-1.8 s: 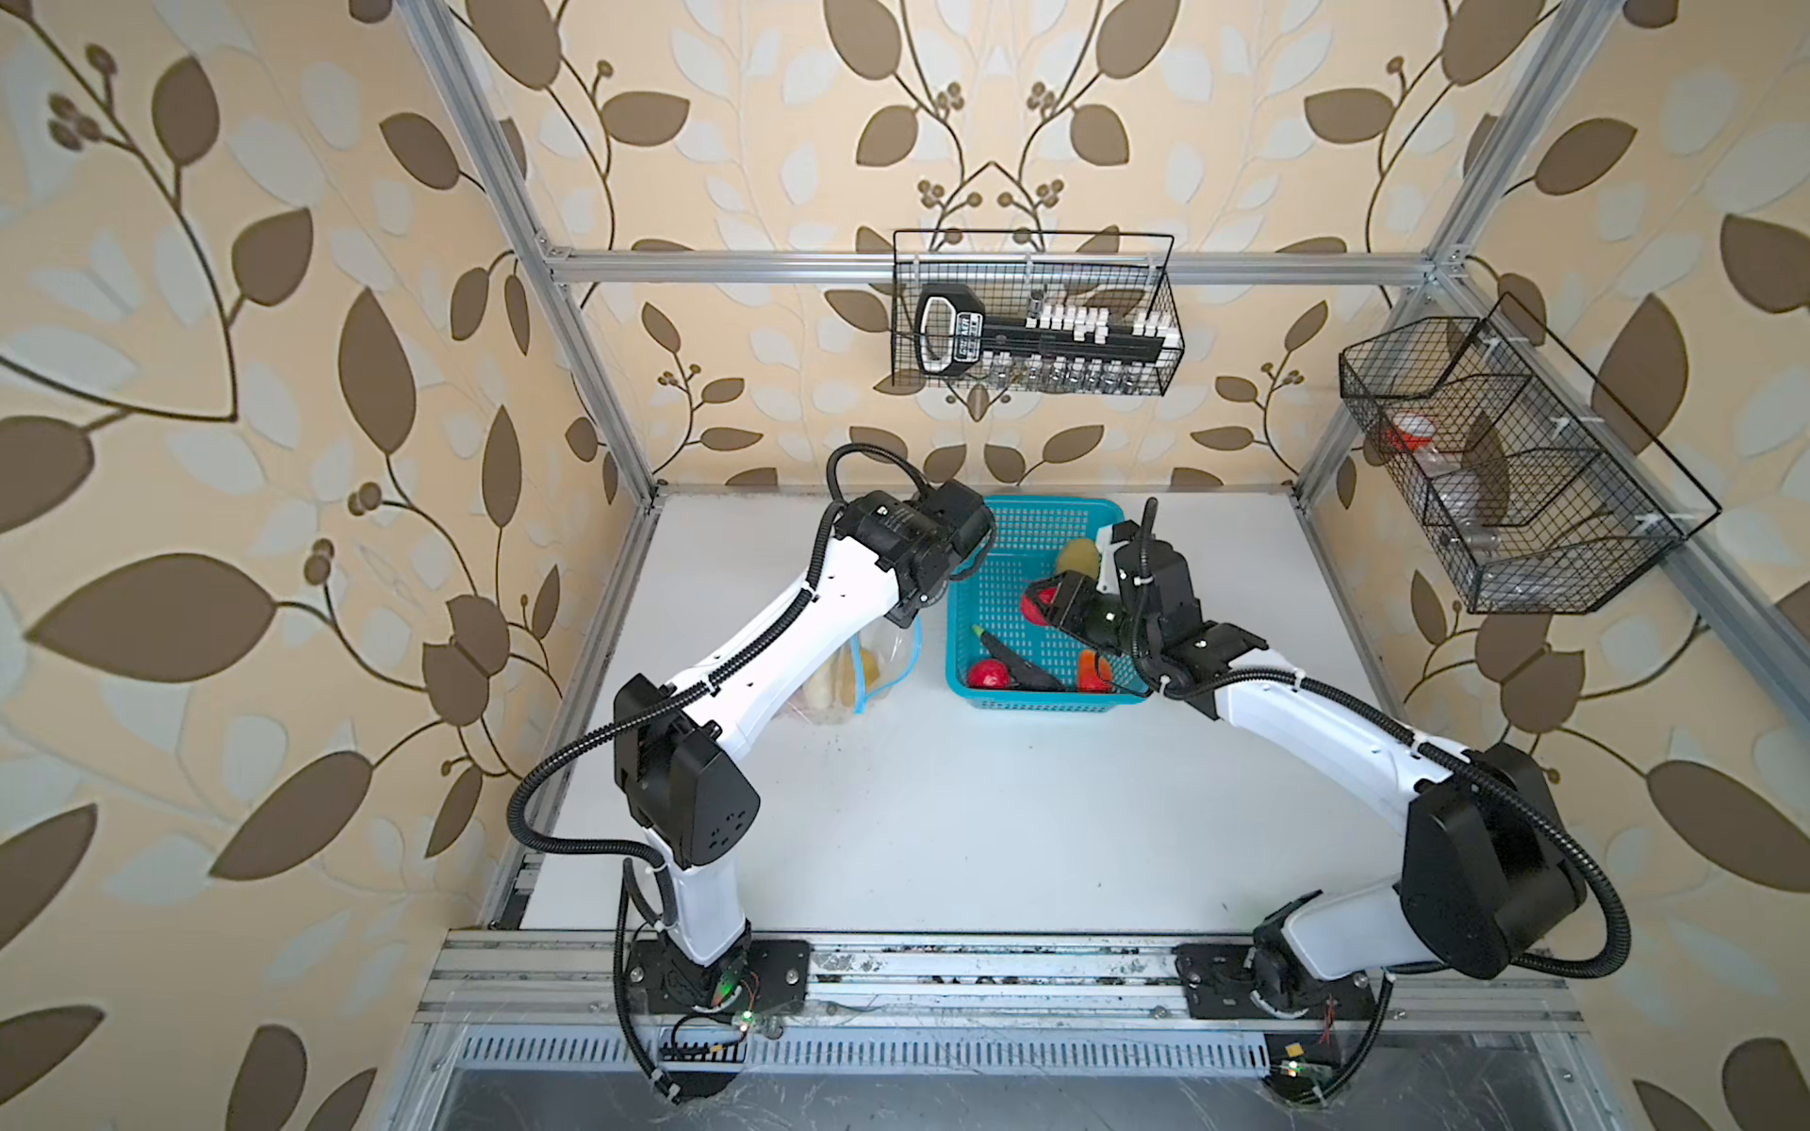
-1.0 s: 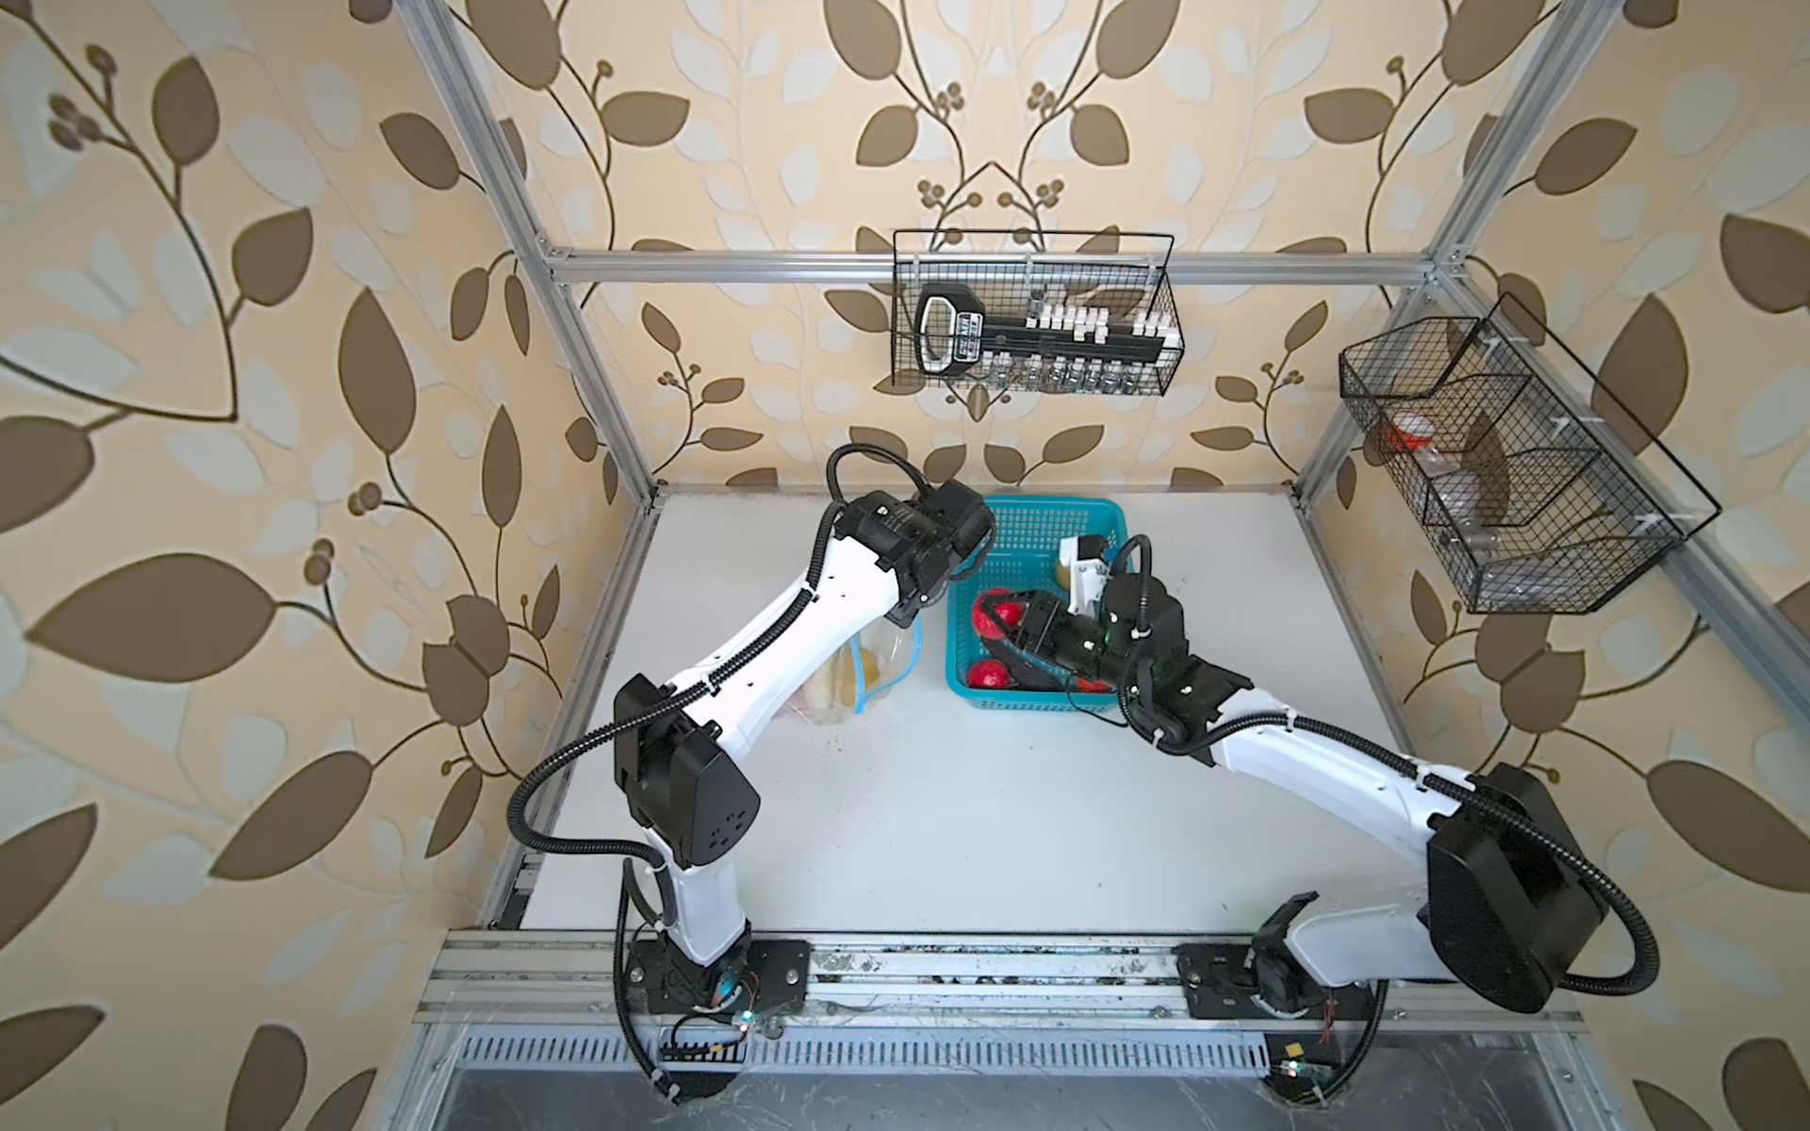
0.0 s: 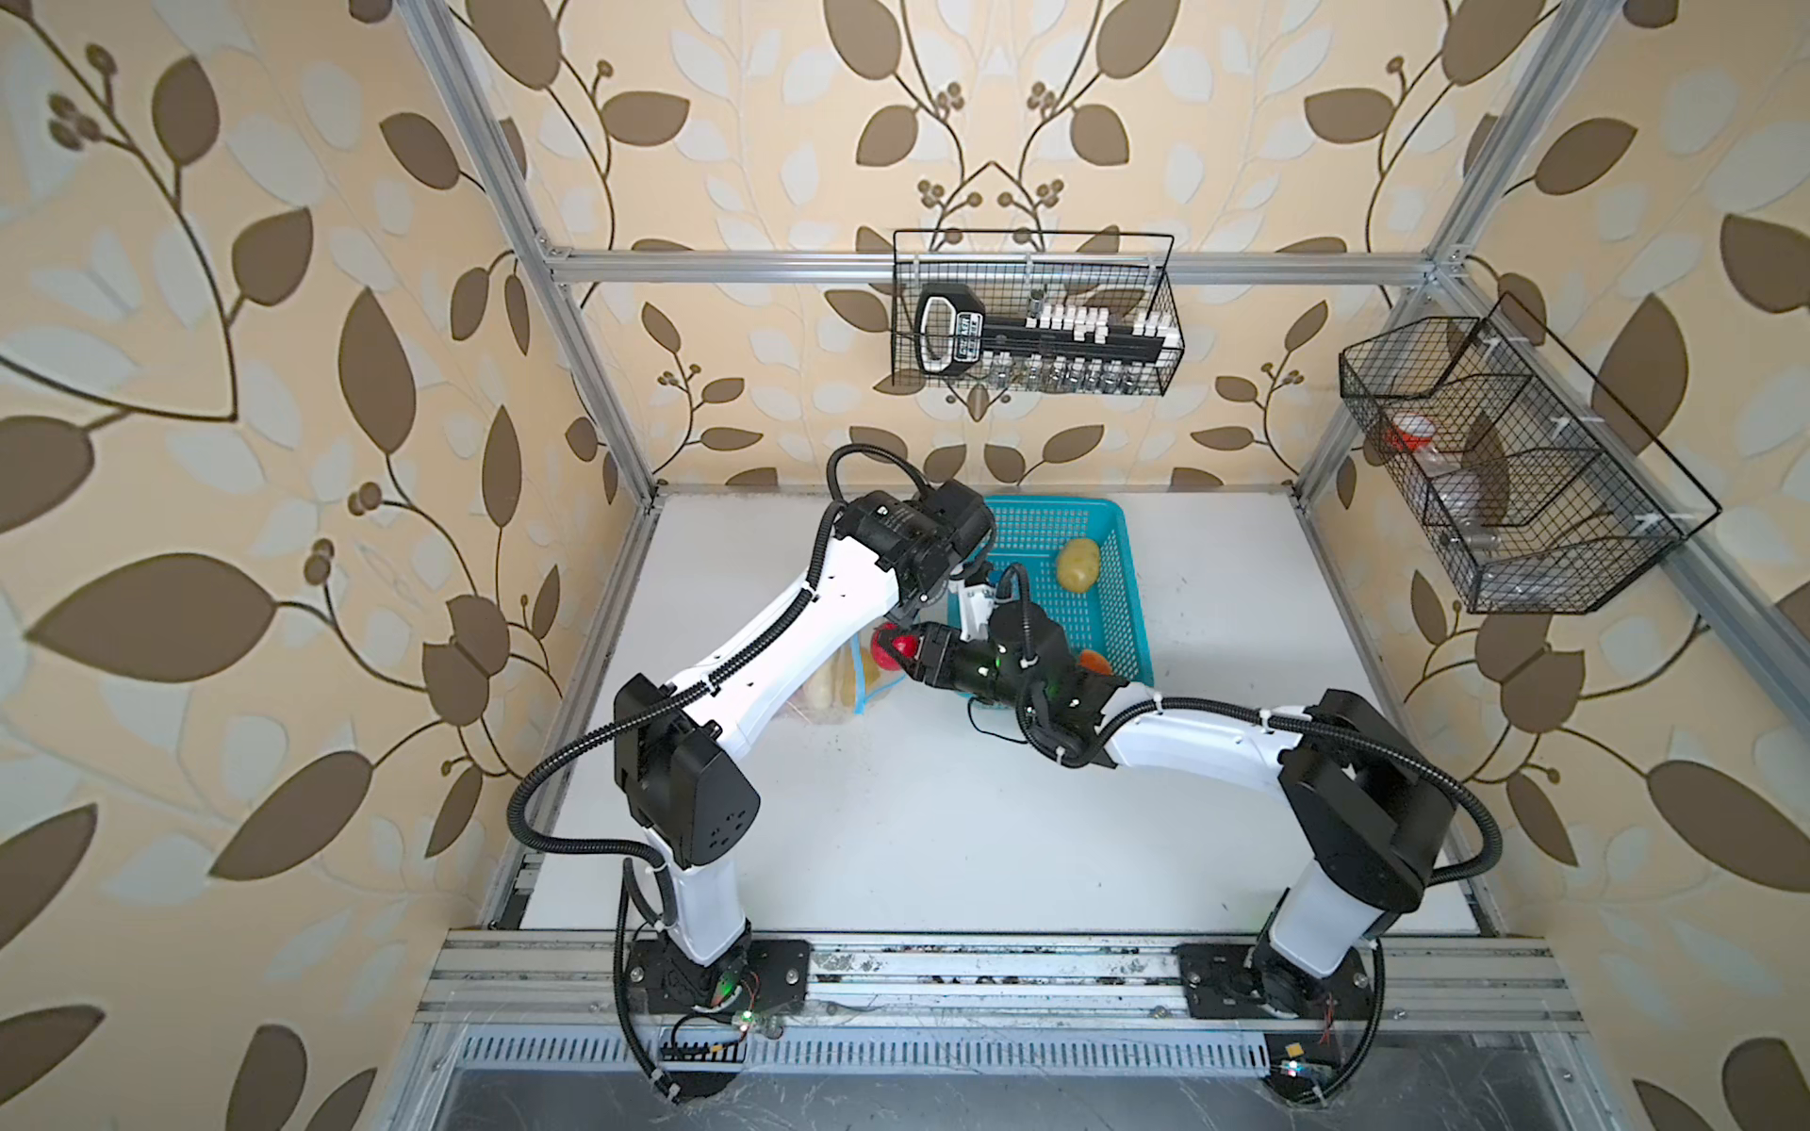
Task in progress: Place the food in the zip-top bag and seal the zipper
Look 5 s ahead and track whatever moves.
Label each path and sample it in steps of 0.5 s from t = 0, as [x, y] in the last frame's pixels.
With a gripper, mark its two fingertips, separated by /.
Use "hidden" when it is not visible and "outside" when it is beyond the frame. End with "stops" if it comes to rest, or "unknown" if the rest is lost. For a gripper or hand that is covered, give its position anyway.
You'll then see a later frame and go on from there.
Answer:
red oblong toy fruit: [894, 650] [883, 656] [873, 661] [862, 657] hidden [857, 636] stops
robot's right gripper: [881, 637]/[902, 642] [855, 625]/[894, 631] [879, 639]/[920, 644] [931, 657]/[993, 658] [1018, 633]/[1086, 642] [1035, 633]/[1107, 647] [1034, 636]/[1106, 645] [1042, 655]/[1111, 662] [1057, 665]/[1108, 671] [1064, 675]/[1116, 681] [1065, 679]/[1108, 685]

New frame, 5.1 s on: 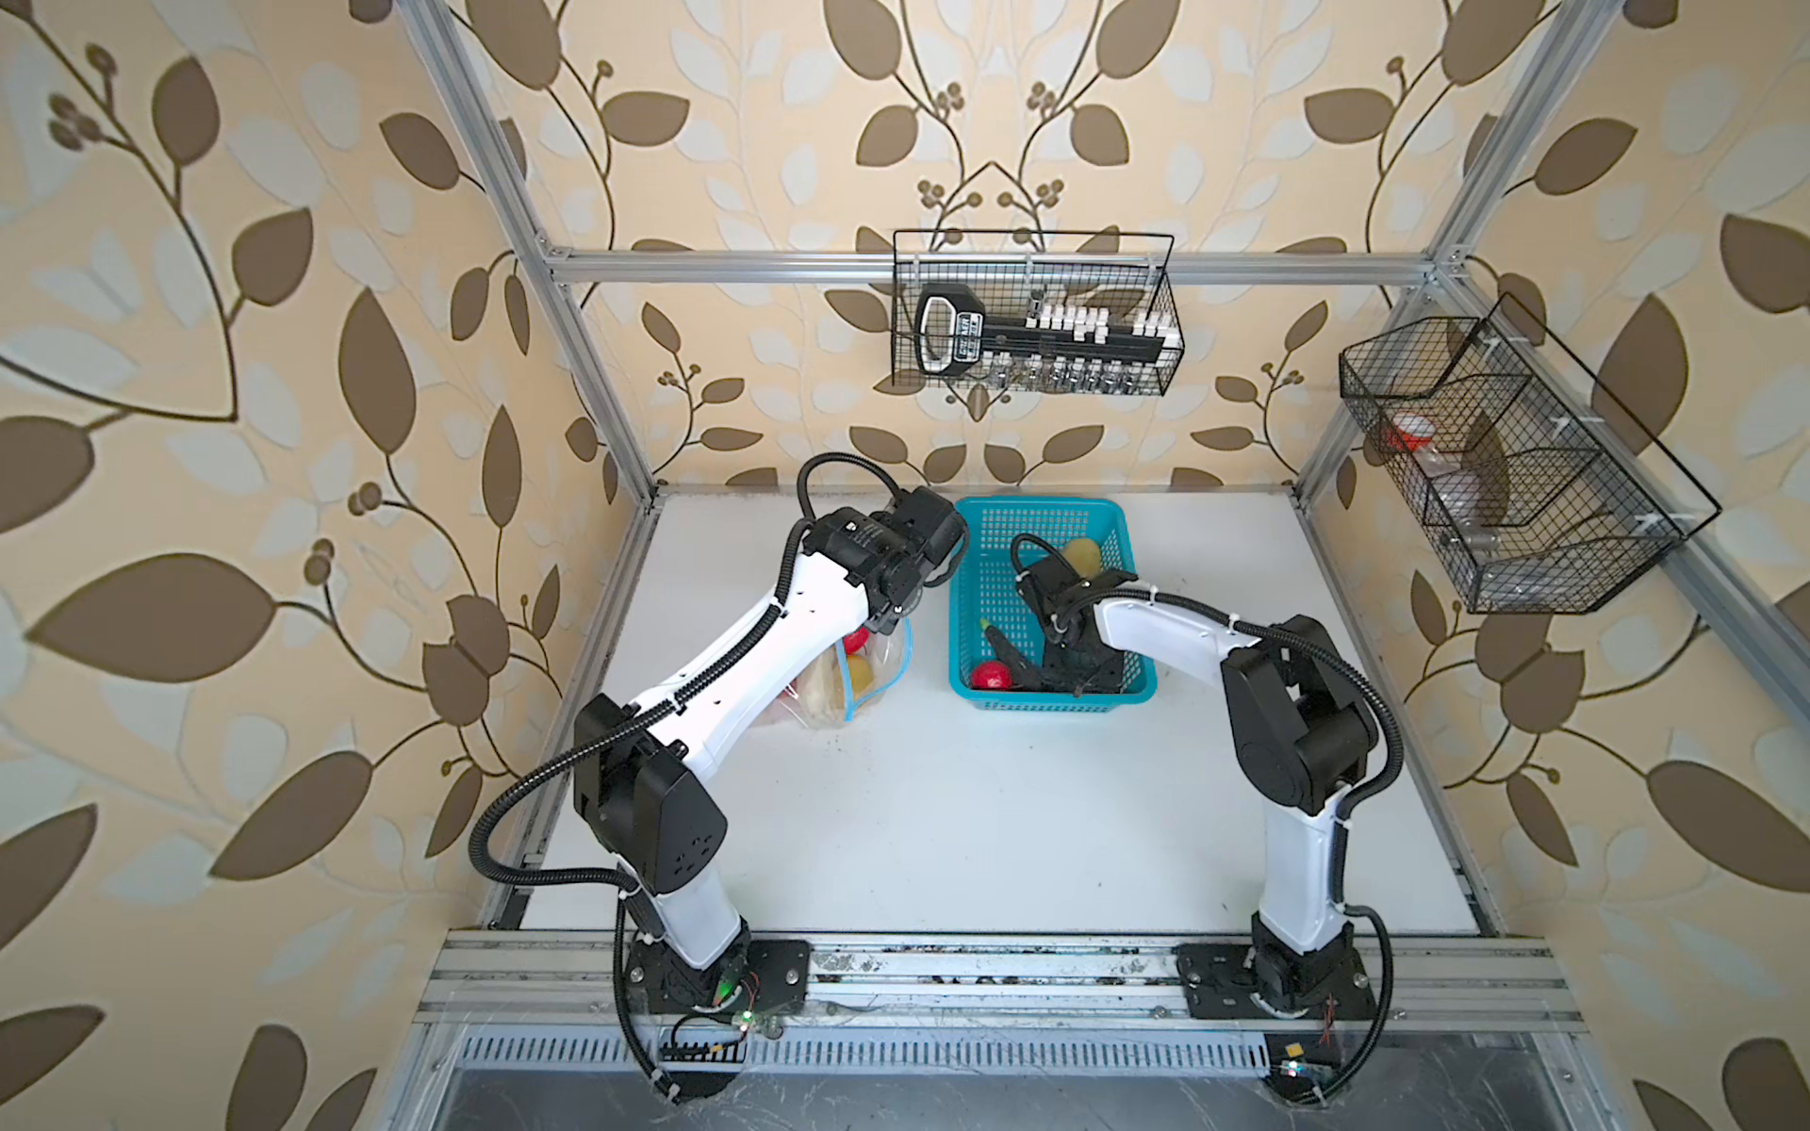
orange-red toy mango: [1089, 670] [1081, 670] [1074, 669] [1070, 664] [1067, 655] [1051, 633] [1027, 605] [983, 622] [939, 639] [919, 636] [888, 639]
robot's right gripper: [1063, 678]/[1104, 684] [1059, 675]/[1091, 680] [1057, 666]/[1087, 674] [1053, 660]/[1080, 673] [1048, 643]/[1073, 658] [1031, 617]/[1053, 630] [1004, 611]/[1025, 621] [958, 631]/[978, 637] [919, 641]/[939, 645] [898, 638]/[918, 642] [865, 634]/[885, 637]

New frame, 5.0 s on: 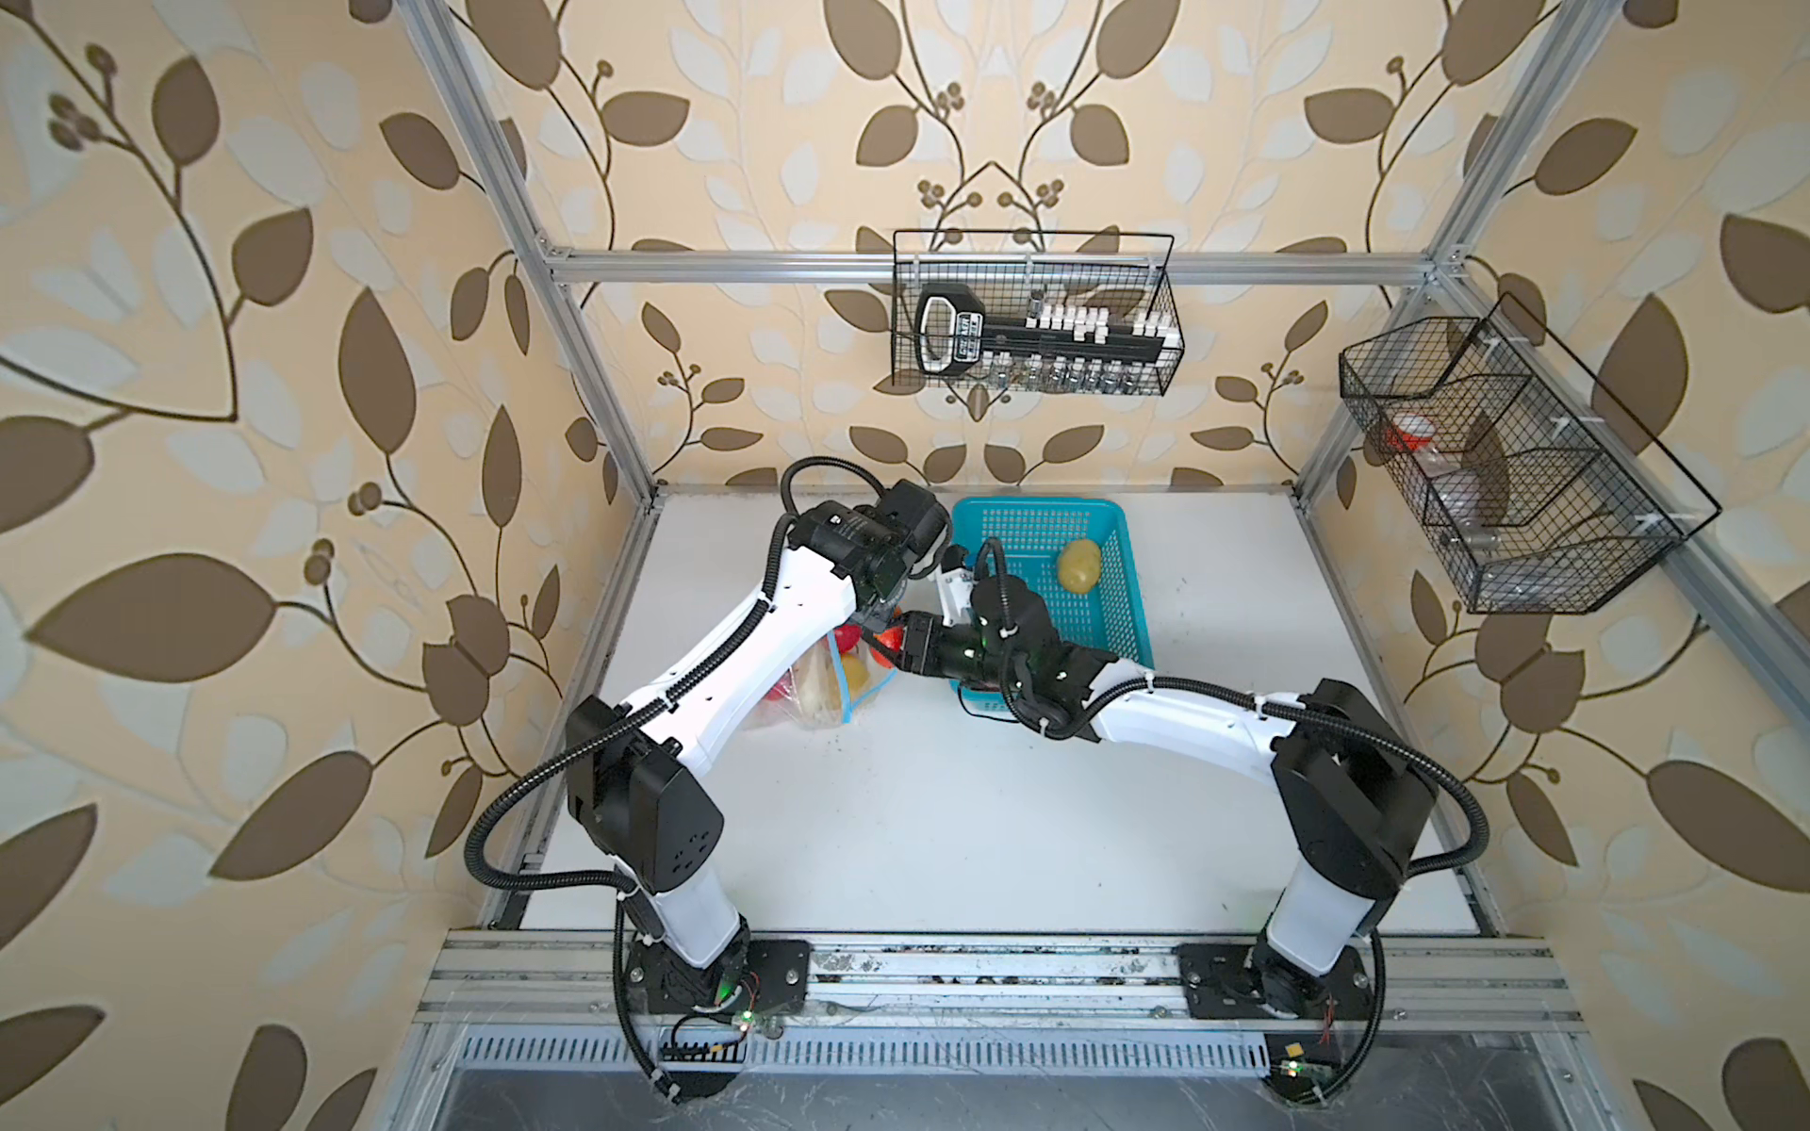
orange-red toy mango: [888, 639] [861, 646] [847, 652] [846, 650] [844, 650] stops
robot's right gripper: [865, 634]/[885, 637] [846, 624]/[865, 629] [829, 622]/[859, 630] [827, 628]/[865, 636] [833, 652]/[889, 655] [854, 644]/[912, 646] [878, 634]/[941, 637] [910, 610]/[982, 618] [954, 588]/[1023, 598] [975, 568]/[1047, 572] [1039, 559]/[1110, 578]

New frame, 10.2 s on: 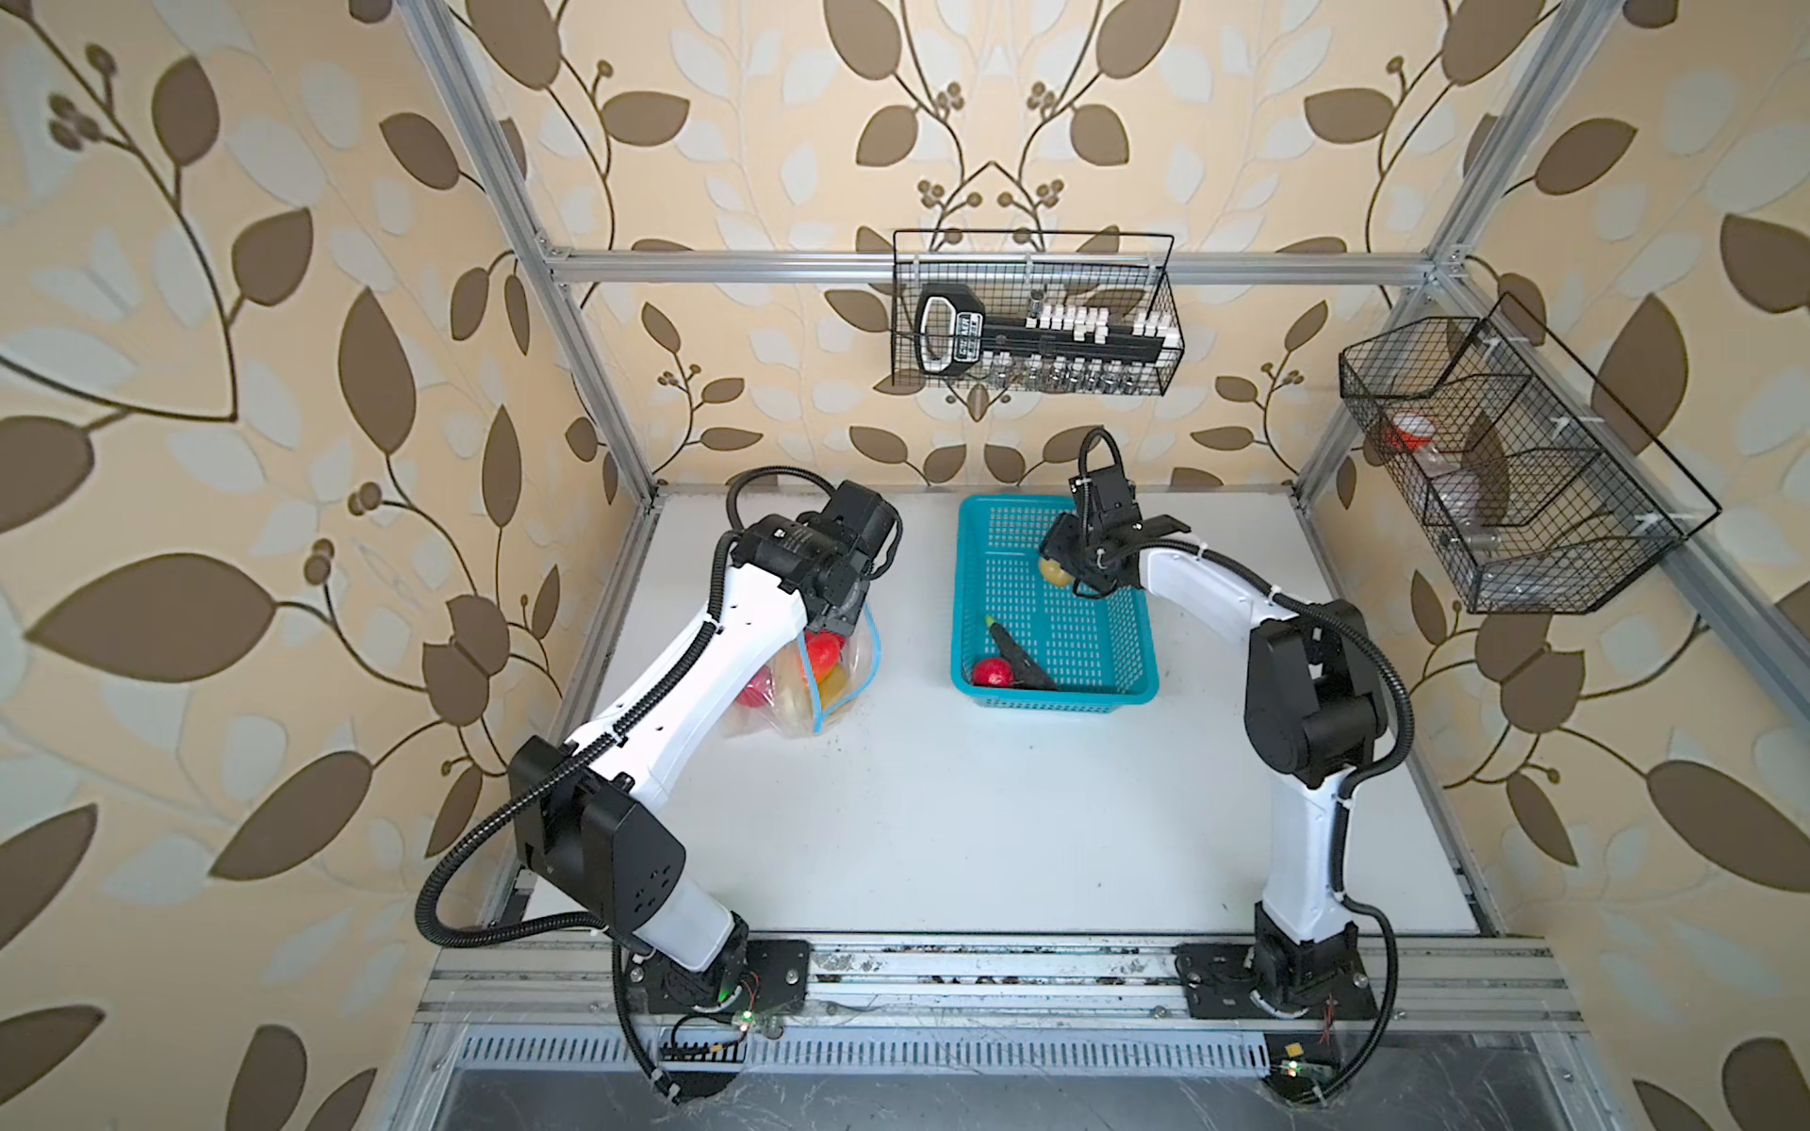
yellow toy potato: [1058, 565] [1054, 566] [1036, 565] [1005, 573] [968, 585] [932, 610] [894, 637] [858, 655] [835, 667] stops
robot's right gripper: [1047, 543]/[1080, 565] [1044, 545]/[1076, 570] [1023, 541]/[1055, 567] [991, 546]/[1022, 570] [955, 559]/[986, 581] [914, 588]/[946, 607] [874, 614]/[908, 630] [835, 635]/[870, 649] [813, 627]/[849, 641] [798, 627]/[853, 647] [826, 646]/[892, 660]

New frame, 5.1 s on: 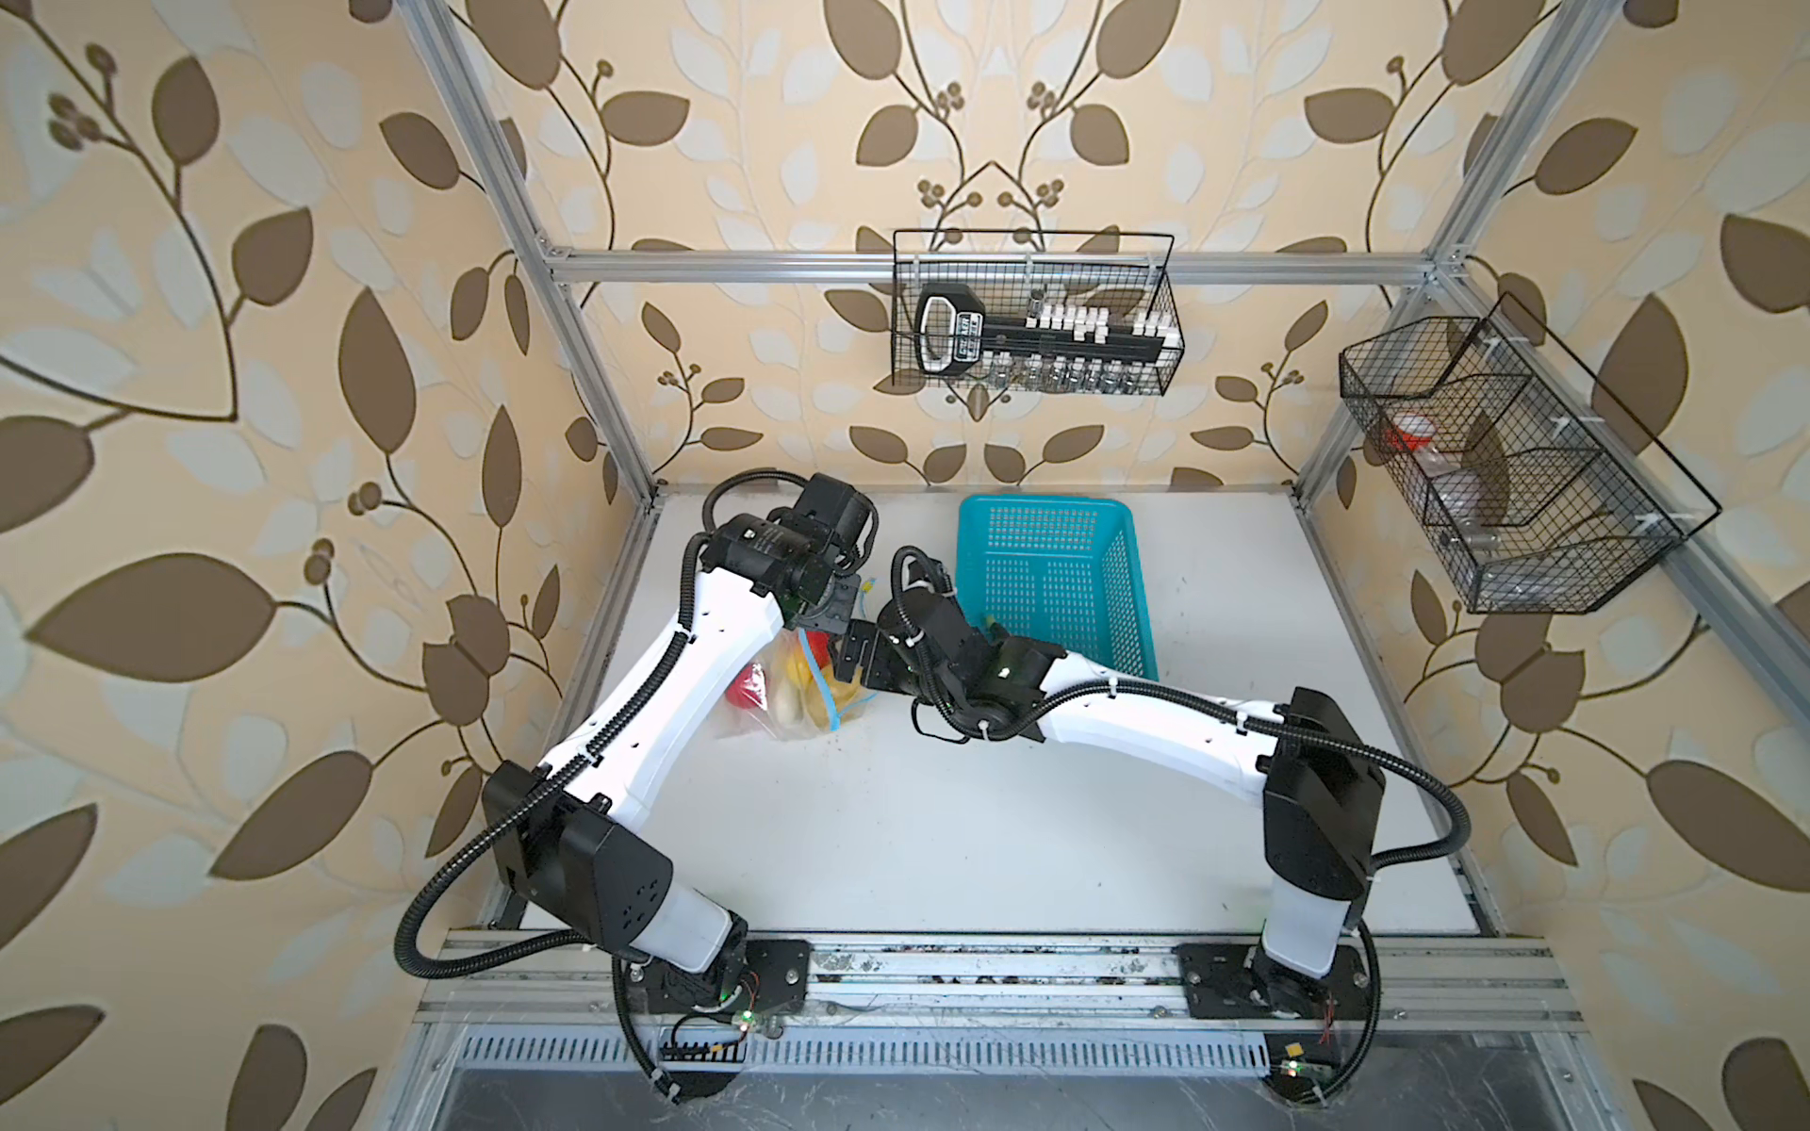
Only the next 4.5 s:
robot's right gripper: [831, 644]/[898, 658] [866, 635]/[935, 649] [926, 611]/[995, 628] [969, 606]/[1035, 625] [967, 624]/[1029, 642] [974, 630]/[1030, 650] [975, 649]/[1024, 666] [977, 660]/[1020, 677] [981, 663]/[1015, 677] [989, 647]/[1019, 663]

